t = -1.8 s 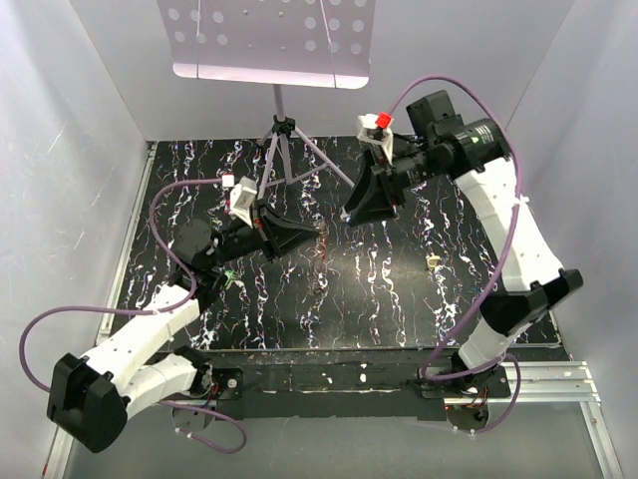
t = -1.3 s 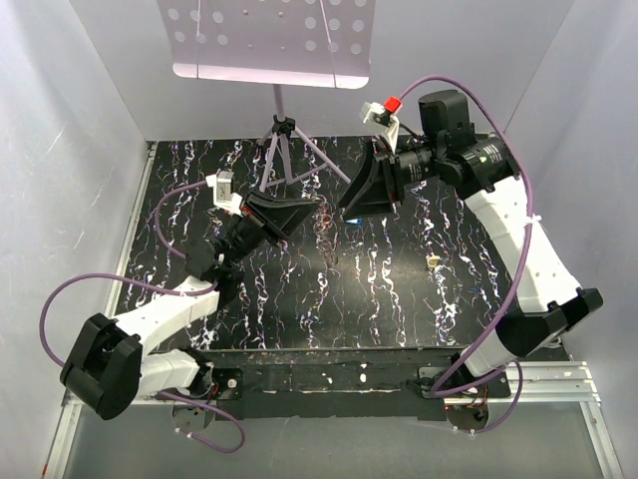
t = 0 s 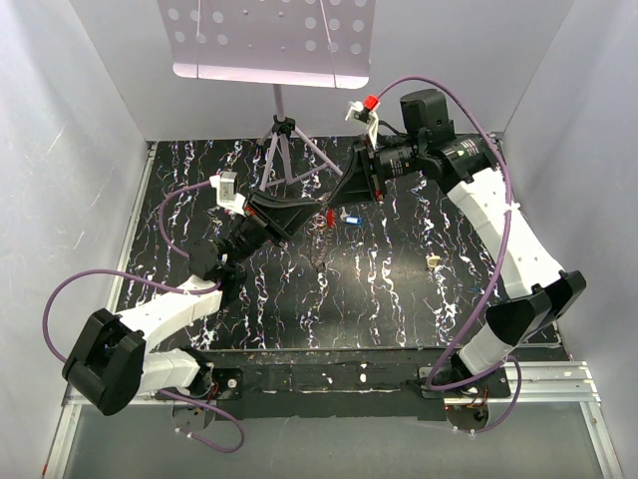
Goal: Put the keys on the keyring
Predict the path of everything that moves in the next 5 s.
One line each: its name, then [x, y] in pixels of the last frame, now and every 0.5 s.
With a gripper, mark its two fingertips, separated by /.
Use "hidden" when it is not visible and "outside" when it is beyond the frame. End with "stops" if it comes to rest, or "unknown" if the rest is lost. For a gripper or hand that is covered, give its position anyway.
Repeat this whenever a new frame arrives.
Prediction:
large metal keyring with tagged keys: [320, 237] [319, 238] [319, 239] [318, 241] [318, 244] [318, 246] [319, 250] [322, 256] [323, 261] stops
robot's left gripper: [320, 201]/[320, 202] [319, 199]/[319, 200] [320, 199]/[320, 200] [321, 203]/[321, 204] [323, 208]/[323, 209] [323, 209]/[323, 210] [321, 212]/[321, 215] [311, 215]/[316, 231] [324, 228]/[326, 243] [325, 233]/[326, 240] [326, 234]/[327, 239]
robot's right gripper: [327, 203]/[327, 201] [326, 204]/[326, 204] [323, 210]/[323, 210] [334, 211]/[332, 203] [331, 210]/[329, 202] [324, 212]/[323, 210] [325, 217]/[325, 217] [331, 228]/[331, 228] [329, 231]/[329, 231] stops

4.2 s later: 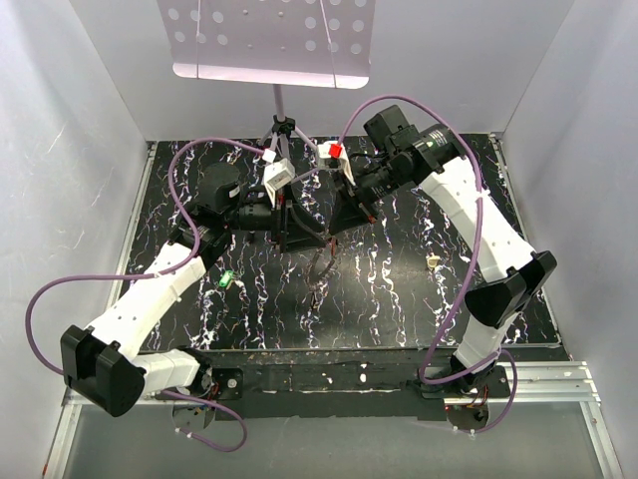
large metal keyring with tagged keys: [322, 263] [321, 265] [322, 265] [322, 268] [311, 256] [312, 247] [314, 241] [315, 239] [315, 240] [314, 240] [306, 241]
robot's left gripper: [324, 231]/[326, 243] [326, 233]/[327, 239] [327, 236]/[327, 240] [326, 238]/[326, 239] [308, 218]/[308, 219] [306, 206]/[306, 207] stops
robot's right gripper: [328, 232]/[328, 232] [327, 233]/[327, 233] [327, 234]/[327, 234] [327, 238]/[326, 231] [340, 234]/[336, 223] [327, 216]/[326, 207] [320, 210]/[319, 201] [316, 213]/[315, 207] [315, 218]/[315, 218] [314, 220]/[314, 220] [310, 222]/[310, 222]

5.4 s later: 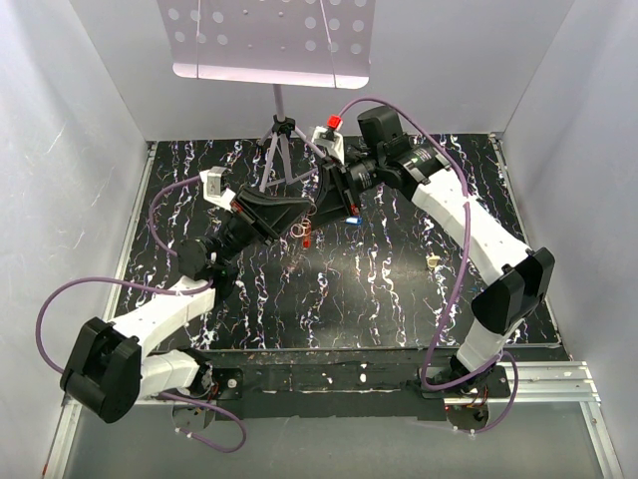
large metal keyring with tagged keys: [300, 242] [303, 250] [309, 258] [318, 258] [320, 257] [314, 260] [329, 261] [381, 248] [431, 215] [438, 207] [446, 206]
robot's left gripper: [310, 200]/[310, 201] [312, 204]/[312, 205] [315, 217]/[315, 219] [315, 218]/[315, 219] [315, 217]/[315, 218] [315, 217]/[315, 218] [308, 209]/[307, 227] [267, 222]/[292, 240] [256, 247]/[284, 261] stops
robot's right gripper: [305, 226]/[304, 226] [320, 228]/[317, 222] [335, 235]/[330, 223] [319, 233]/[317, 222] [318, 228]/[317, 224] [314, 226]/[314, 226] [324, 236]/[324, 236] [376, 236]/[376, 236] [435, 185]/[435, 185] [449, 178]/[449, 178] [481, 211]/[486, 210]

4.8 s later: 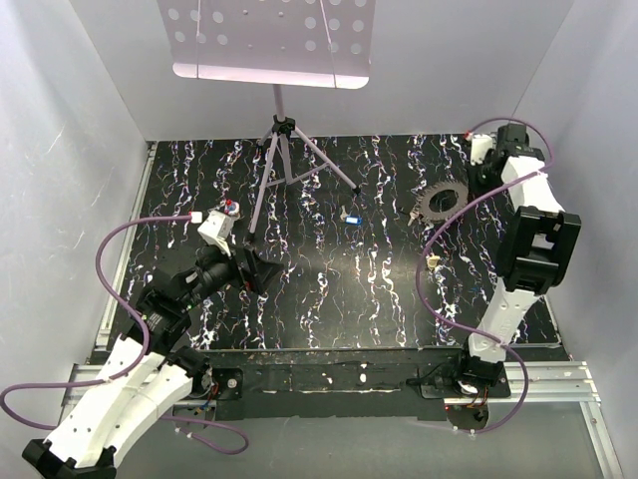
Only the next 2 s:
large metal keyring with tagged keys: [442, 202] [452, 213] [462, 225] stops
robot's left gripper: [254, 251]/[283, 263] [256, 252]/[286, 260] [244, 242]/[276, 246] [216, 231]/[253, 234] unknown
robot's right gripper: [471, 200]/[471, 200] [465, 198]/[478, 193] [416, 198]/[429, 187] [444, 176]/[473, 174] unknown

